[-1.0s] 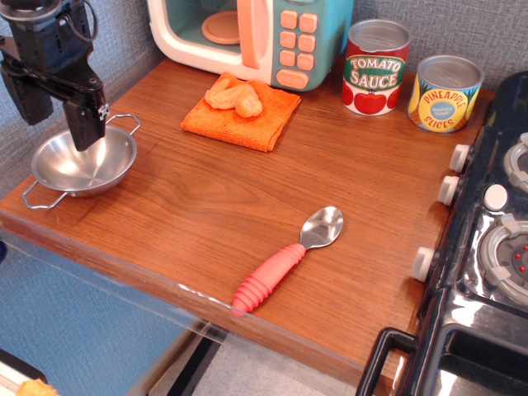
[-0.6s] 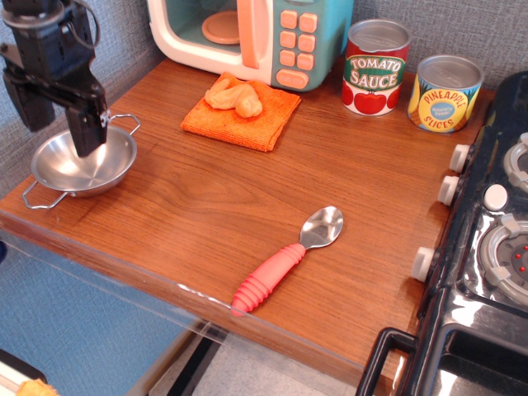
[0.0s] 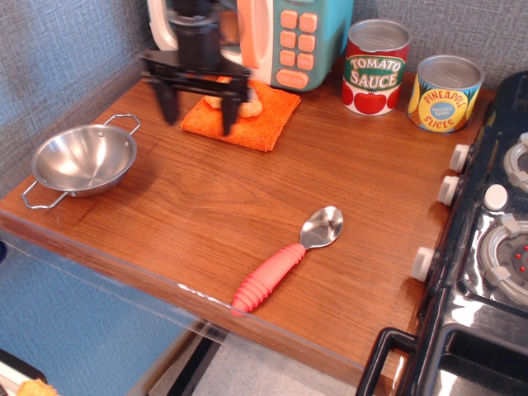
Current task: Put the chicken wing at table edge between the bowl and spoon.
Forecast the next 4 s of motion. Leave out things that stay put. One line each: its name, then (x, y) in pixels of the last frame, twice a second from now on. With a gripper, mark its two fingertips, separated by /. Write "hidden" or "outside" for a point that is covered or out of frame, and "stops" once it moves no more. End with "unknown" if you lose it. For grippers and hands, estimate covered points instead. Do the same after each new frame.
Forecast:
toy chicken wing: (234, 97) (234, 97) (233, 97) (233, 101) (212, 136) (185, 178) (158, 221) (145, 239) (143, 241)
robot gripper: (172, 123)/(227, 134) (221, 125)/(276, 128) (219, 114)/(271, 115) (227, 120)/(263, 122) (204, 148)/(239, 154) (173, 181)/(210, 193) (142, 214)/(181, 233) (113, 207)/(157, 231) (86, 173)/(136, 202)

